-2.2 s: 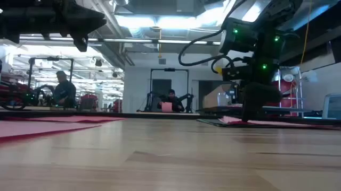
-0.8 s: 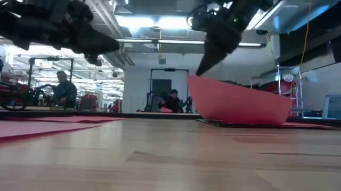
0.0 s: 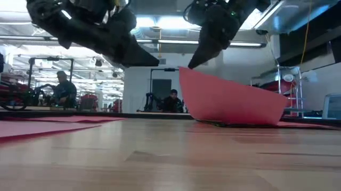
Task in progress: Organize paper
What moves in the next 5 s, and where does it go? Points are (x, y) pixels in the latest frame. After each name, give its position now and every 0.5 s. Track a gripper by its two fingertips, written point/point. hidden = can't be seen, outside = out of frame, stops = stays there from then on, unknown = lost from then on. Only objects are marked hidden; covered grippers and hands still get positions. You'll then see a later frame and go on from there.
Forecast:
pink paper sheet: (230, 101) (226, 117) (225, 126) (225, 126) (225, 126) (225, 126) (225, 126) (224, 126) (223, 126) stops
left gripper: (159, 63)/(156, 62) (160, 67)/(157, 65) (158, 70)/(155, 69) (157, 73)/(155, 71) (156, 74)/(154, 72) (154, 76)/(152, 74) (153, 77)/(151, 74) (152, 77)/(150, 75) (151, 78)/(149, 76) stops
right gripper: (191, 69)/(188, 67) (189, 66)/(187, 63) (209, 76)/(206, 73) (254, 98)/(245, 95) (286, 121)/(271, 117) (288, 132)/(274, 125) (285, 134)/(271, 128) (285, 134)/(272, 127) (284, 133)/(273, 126) (282, 132)/(272, 126) (276, 132)/(269, 128)

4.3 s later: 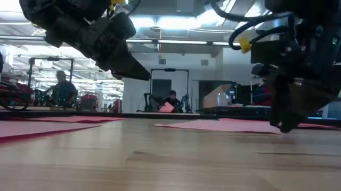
pink paper sheet: (222, 126) (221, 126) (220, 126) (219, 126) (217, 126) stops
left gripper: (150, 78)/(149, 76) (150, 79)/(148, 77) (149, 80)/(147, 78) (148, 81)/(147, 79) (148, 81)/(147, 79) (148, 82)/(147, 80) (153, 86)/(151, 84) (163, 94)/(161, 92) (168, 101)/(166, 100) (167, 117)/(164, 115) (164, 126)/(162, 124)
right gripper: (284, 132)/(273, 125) (278, 132)/(270, 127) (272, 132)/(267, 129) (266, 133)/(263, 131) (255, 132)/(252, 130) (244, 131)/(241, 129) (233, 128)/(231, 126) (222, 123)/(220, 121) (217, 124)/(215, 121) (224, 122)/(219, 119) (248, 125)/(240, 120)

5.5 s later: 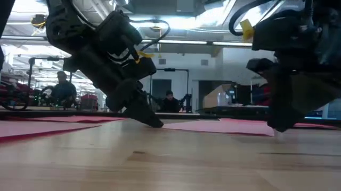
pink paper sheet: (216, 127) (214, 125) (213, 123) (215, 119) (216, 117) (216, 122) (215, 126) (214, 124) (213, 121) (215, 119) (218, 117)
left gripper: (162, 126)/(160, 124) (162, 126)/(160, 124) (162, 126)/(160, 124) (162, 126)/(160, 124) (162, 126)/(160, 124) (162, 126)/(160, 124) (162, 126)/(160, 124) (162, 126)/(160, 124) (162, 126)/(160, 124) (172, 104)/(170, 102) (181, 82)/(179, 79)
right gripper: (280, 132)/(270, 125) (266, 133)/(257, 121) (253, 130)/(247, 115) (245, 119)/(240, 106) (242, 112)/(237, 98) (247, 110)/(239, 100) (253, 114)/(242, 105) (255, 119)/(246, 108) (258, 125)/(249, 110) (254, 119)/(248, 108) (250, 114)/(247, 106)

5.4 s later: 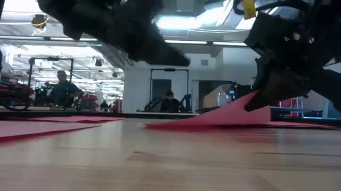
pink paper sheet: (220, 115) (209, 106) (202, 100) (197, 98) (195, 96) (189, 94) (173, 89) (125, 83) (44, 88) (13, 112) (17, 129)
left gripper: (189, 64)/(186, 62) (183, 76)/(171, 74) (179, 83)/(163, 80) (179, 93)/(163, 88) (179, 98)/(170, 94) (170, 90)/(166, 87) (151, 76)/(149, 74) (96, 62)/(97, 58) (10, 59)/(13, 56) outside outside
right gripper: (247, 110)/(247, 105) (224, 91)/(225, 87) (212, 79)/(213, 75) (205, 74)/(206, 70) (202, 72)/(203, 68) (200, 69)/(203, 59) (205, 69)/(208, 53) (230, 82)/(230, 77) (234, 87)/(233, 84) (229, 89)/(227, 86) (218, 93)/(216, 90)

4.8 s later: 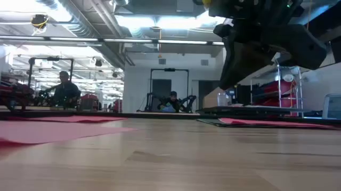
pink paper sheet: (21, 132) (11, 126) (9, 115) (7, 107) (6, 108) (7, 104) (10, 101) (11, 100) (8, 105) (5, 110) (4, 115)
right gripper: (223, 89)/(221, 86) (212, 98)/(209, 95) stops

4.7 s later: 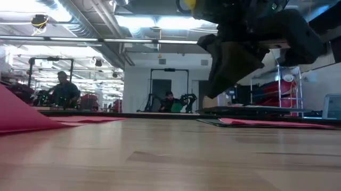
pink paper sheet: (4, 112) (4, 117) (6, 123) (9, 126) stops
left gripper: outside outside outside outside outside outside (75, 96)/(77, 90) (136, 85)/(136, 81) (172, 53)/(170, 50) (167, 73)/(164, 71) (161, 88)/(159, 86)
right gripper: (210, 98)/(207, 95) (210, 98)/(207, 95) (210, 98)/(207, 95) (210, 98)/(207, 95) (213, 100)/(209, 97) (225, 86)/(221, 83) (240, 73)/(237, 70) (255, 81)/(252, 78) (257, 86)/(254, 84) (254, 103)/(251, 101) (243, 110)/(240, 109)

